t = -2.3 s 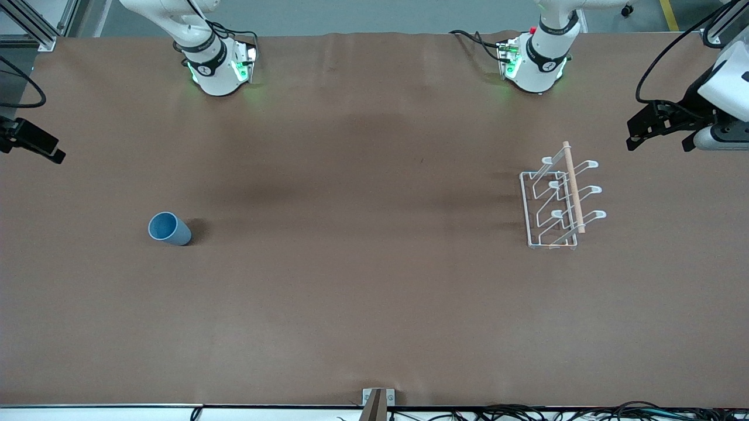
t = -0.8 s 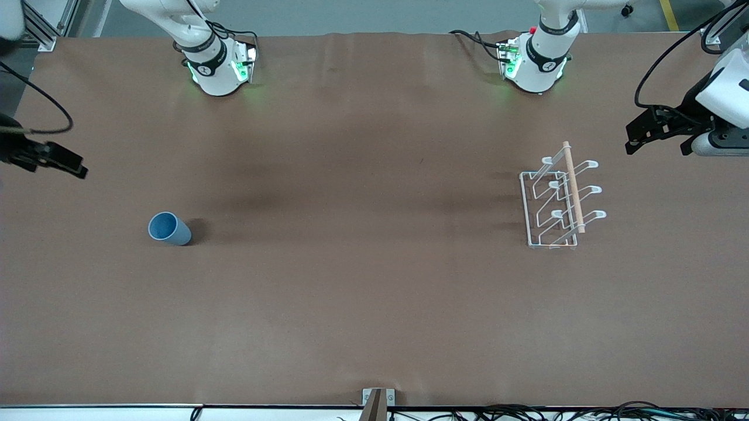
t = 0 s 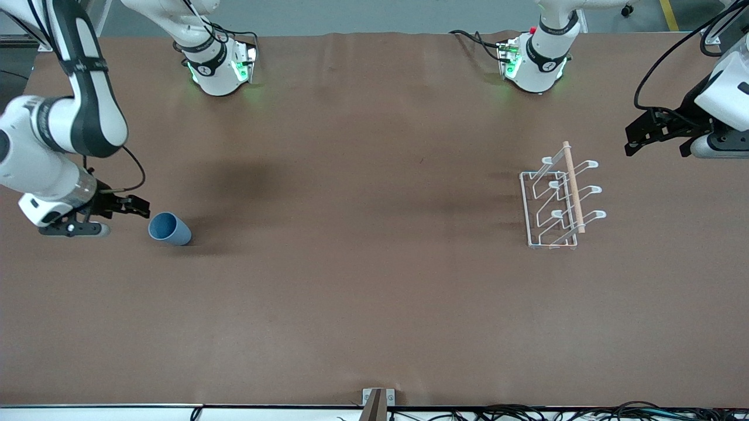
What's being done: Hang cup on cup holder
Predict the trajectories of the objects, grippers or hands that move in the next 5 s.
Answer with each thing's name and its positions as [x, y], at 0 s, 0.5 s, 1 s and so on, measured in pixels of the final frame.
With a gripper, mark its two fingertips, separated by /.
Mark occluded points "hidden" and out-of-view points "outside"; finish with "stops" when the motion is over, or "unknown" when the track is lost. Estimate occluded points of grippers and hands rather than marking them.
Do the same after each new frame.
blue cup: [170, 229] [170, 229] [170, 229] [168, 231] [164, 230] [188, 226] [244, 216] [303, 195] [352, 175] [370, 173] [385, 173]
robot's left gripper: [629, 152]/[680, 153] [629, 153]/[680, 153] [629, 153]/[680, 153] [629, 153]/[680, 153] [629, 153]/[680, 153] [629, 153]/[680, 153] [629, 153]/[680, 153] [629, 153]/[680, 153] [630, 152]/[682, 155] [635, 143]/[686, 166] [558, 145]/[592, 181]
robot's right gripper: [112, 215]/[146, 215] [130, 227]/[162, 226] [143, 228]/[164, 228] [151, 229]/[158, 229] [149, 230]/[150, 230] [156, 230]/[157, 230] [231, 218]/[232, 218] [299, 197]/[299, 196] [343, 180]/[344, 179] [365, 175]/[366, 174] [372, 180]/[373, 179]

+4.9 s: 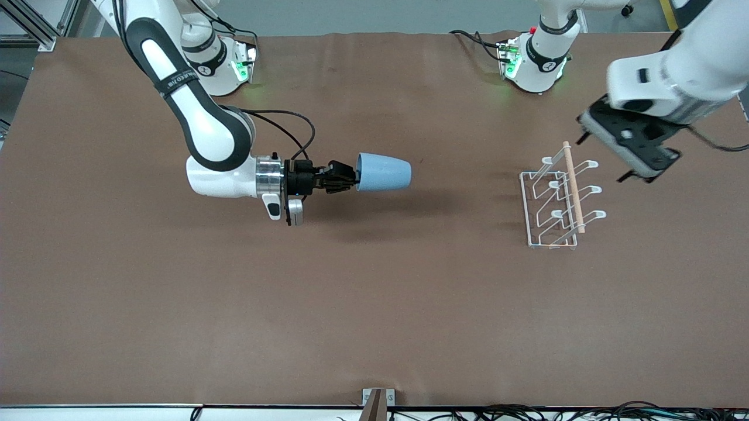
blue cup: [384, 172] [386, 174] [386, 174] [386, 174] [388, 173] [390, 172] [395, 171] [398, 172] [408, 172] [441, 175] [493, 179]
robot's left gripper: [583, 144]/[621, 178] [506, 143]/[523, 184] [453, 136]/[460, 176] [414, 140]/[421, 179] [405, 149]/[412, 187] [394, 154]/[400, 192] [388, 158]/[393, 193] [392, 163]/[395, 192] [404, 164]/[406, 192] [436, 166]/[438, 194] [494, 171]/[496, 199]
robot's right gripper: [370, 179]/[371, 178] [374, 181]/[374, 180] [374, 181]/[374, 181] [374, 181]/[374, 181] [374, 182]/[374, 181] [378, 177]/[379, 177] [382, 175]/[383, 175] [382, 178]/[383, 177] [380, 181]/[384, 174] [348, 201]/[357, 186] [267, 234]/[285, 220]

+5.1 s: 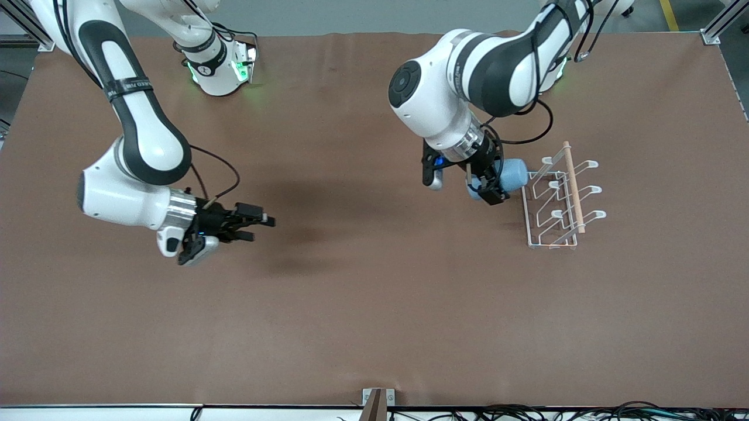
blue cup: [500, 179] [537, 181] [574, 197] [577, 209] [570, 211] [563, 212] [560, 212] [557, 212] [550, 217] [544, 220] hidden
robot's left gripper: [503, 169]/[506, 198] [544, 172]/[547, 200] [587, 189]/[590, 217] [590, 199]/[591, 228] [579, 202]/[580, 229] [576, 202]/[577, 228] [573, 201]/[574, 227] [572, 201]/[573, 227] [570, 200]/[574, 233] [577, 195]/[591, 228] [593, 192]/[630, 217]
robot's right gripper: [254, 236]/[273, 223] [167, 248]/[199, 237] [87, 249]/[131, 242] [4, 212]/[57, 213] [5, 163]/[50, 171] [6, 143]/[50, 153] stops

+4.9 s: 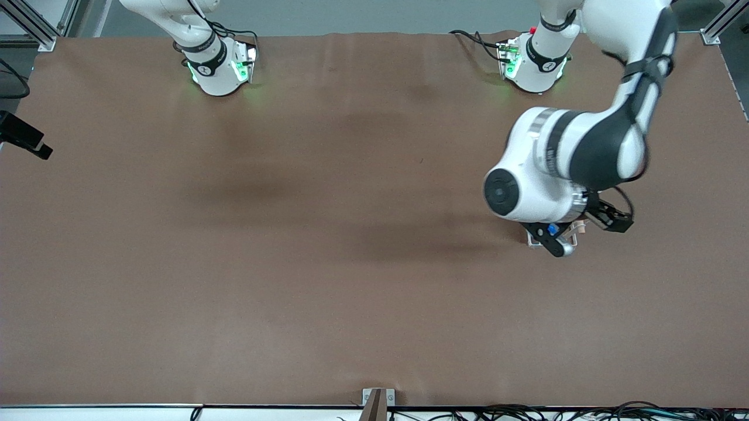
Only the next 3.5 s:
robot's left gripper: [592, 191]/[626, 217] [596, 192]/[643, 210] [636, 180]/[690, 189] [679, 140]/[737, 146] [674, 119]/[730, 123] [672, 119]/[728, 123] [654, 123]/[708, 124] [638, 128]/[690, 129]

